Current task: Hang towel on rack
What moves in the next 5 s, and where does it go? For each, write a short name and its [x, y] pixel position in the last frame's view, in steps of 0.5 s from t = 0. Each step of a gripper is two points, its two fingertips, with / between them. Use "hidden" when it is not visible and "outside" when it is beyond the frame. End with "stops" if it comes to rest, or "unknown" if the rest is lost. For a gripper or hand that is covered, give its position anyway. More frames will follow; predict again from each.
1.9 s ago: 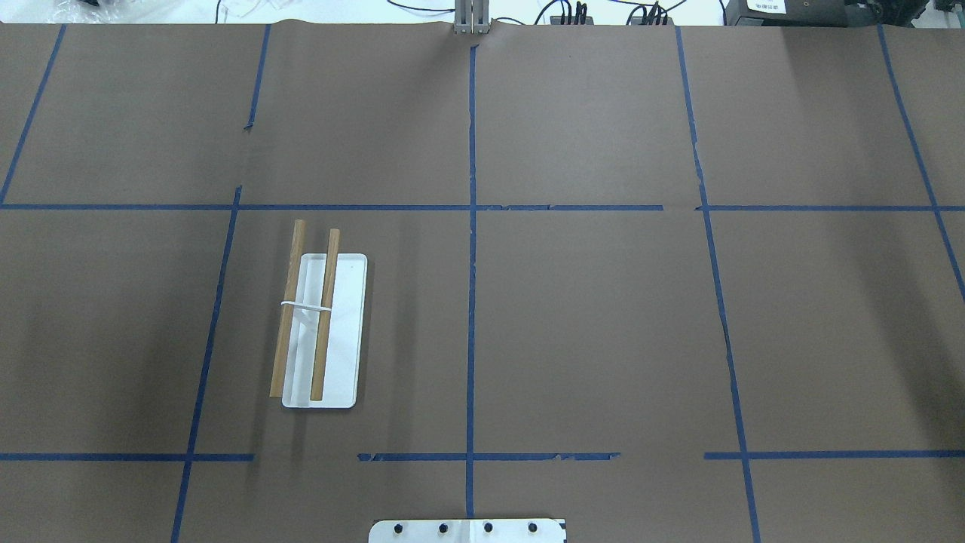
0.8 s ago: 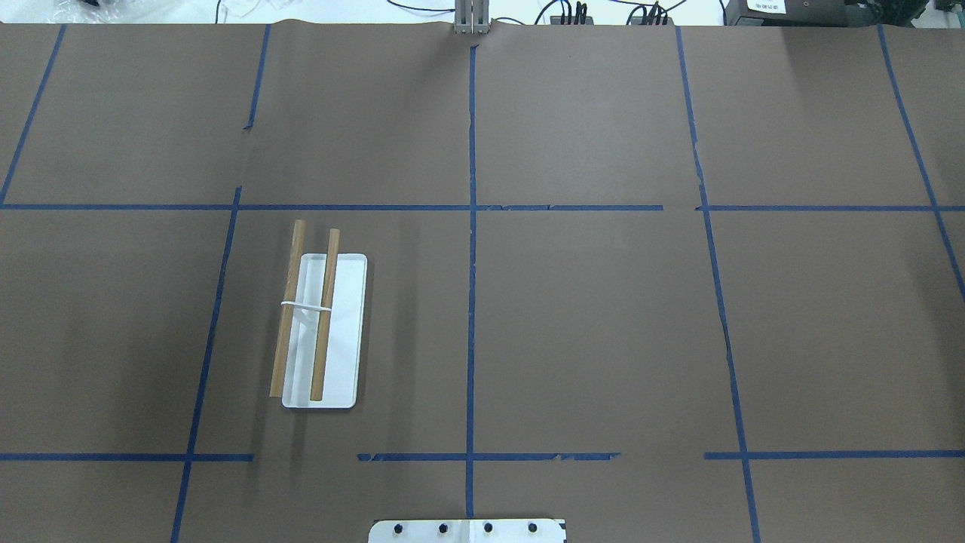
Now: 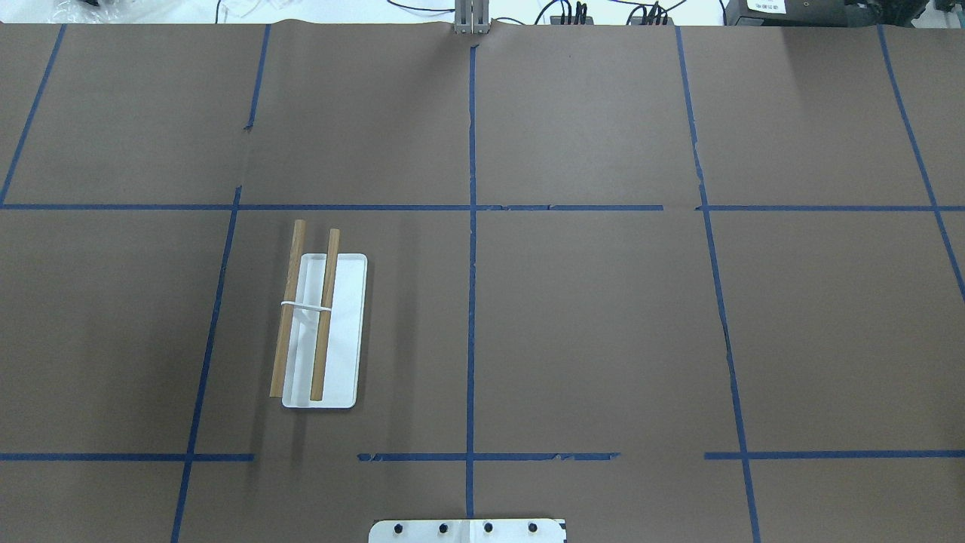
purple towel: hidden hidden hidden hidden hidden [743, 121] [642, 146] [499, 180] [428, 219] [403, 240] [395, 251]
robot's left gripper: outside outside outside outside outside outside [12, 59]/[64, 54] [147, 94]/[193, 71] [271, 147]/[313, 105] [341, 183]/[381, 133] [385, 220]/[427, 173]
robot's right gripper: outside outside outside outside outside [830, 105]/[833, 105] [615, 120]/[619, 120] [495, 176]/[499, 175] [431, 228]/[435, 227] [413, 251]/[417, 249] [404, 260]/[408, 258]

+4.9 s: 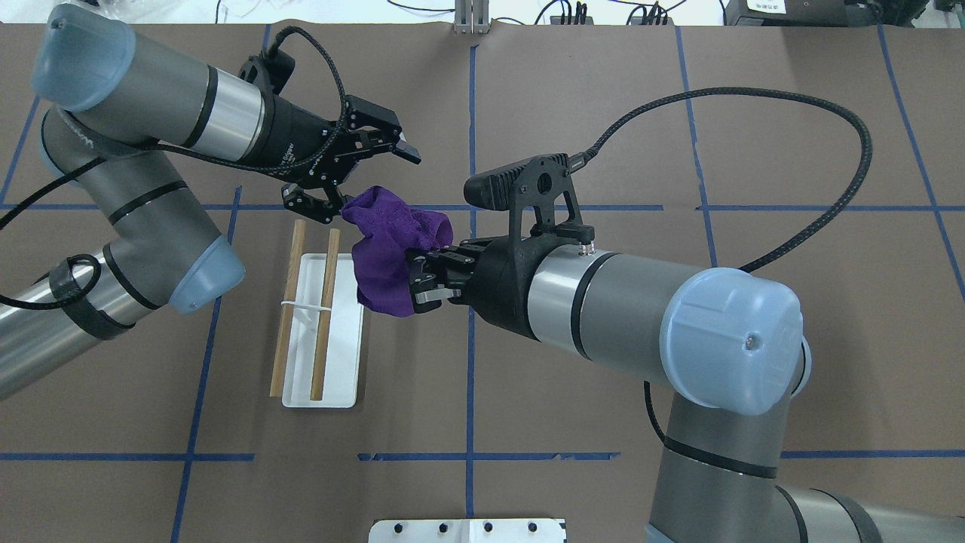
purple towel: [395, 249] [395, 257] [399, 249] [404, 239] [409, 229] [415, 213] [420, 196] [417, 205] [395, 269] [351, 316] [302, 323]
robot's left gripper: [376, 209]/[417, 161] [399, 235]/[440, 193] [417, 228]/[435, 209] [424, 215]/[424, 214] [417, 201]/[418, 200] [412, 179]/[413, 178] [418, 117]/[419, 116] [440, 132]/[441, 131] [411, 201]/[412, 200] [301, 246]/[302, 246] [203, 243]/[204, 243]
robot's right gripper: [406, 258]/[410, 256] [403, 262]/[407, 261] [402, 263]/[406, 261] [402, 264]/[406, 262] [388, 285]/[428, 268] [469, 340]/[528, 306] [591, 298]/[650, 276] [694, 251]/[760, 235] [794, 224]/[859, 204] [867, 212]/[927, 192] [880, 209]/[937, 192]

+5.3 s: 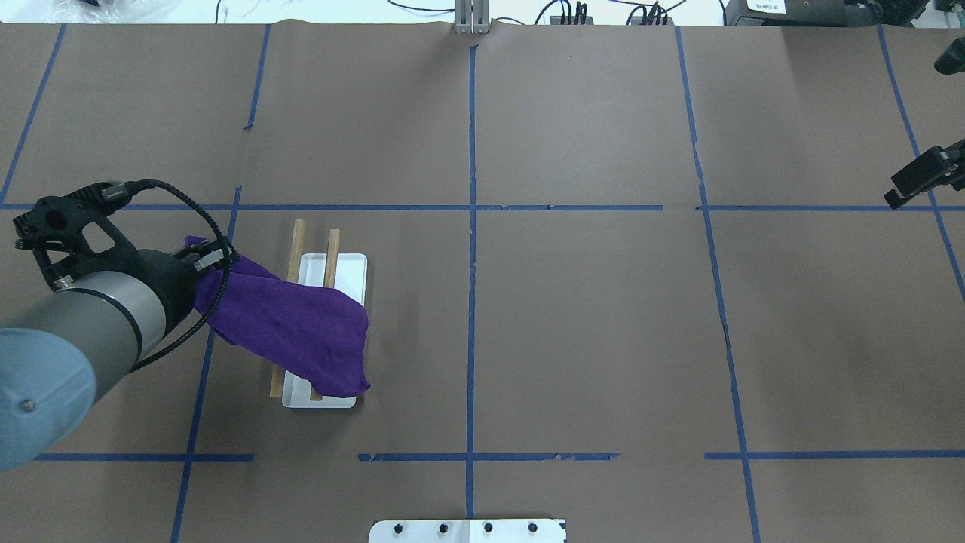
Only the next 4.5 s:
purple towel: [289, 321] [302, 328] [309, 330] stops
robot's left gripper: [210, 245]/[212, 244] [172, 222]/[215, 209] [66, 159]/[143, 157] outside/[6, 139] outside outside outside stops
robot's right gripper: [881, 206]/[937, 190] [902, 196]/[958, 179] outside outside outside outside outside stops

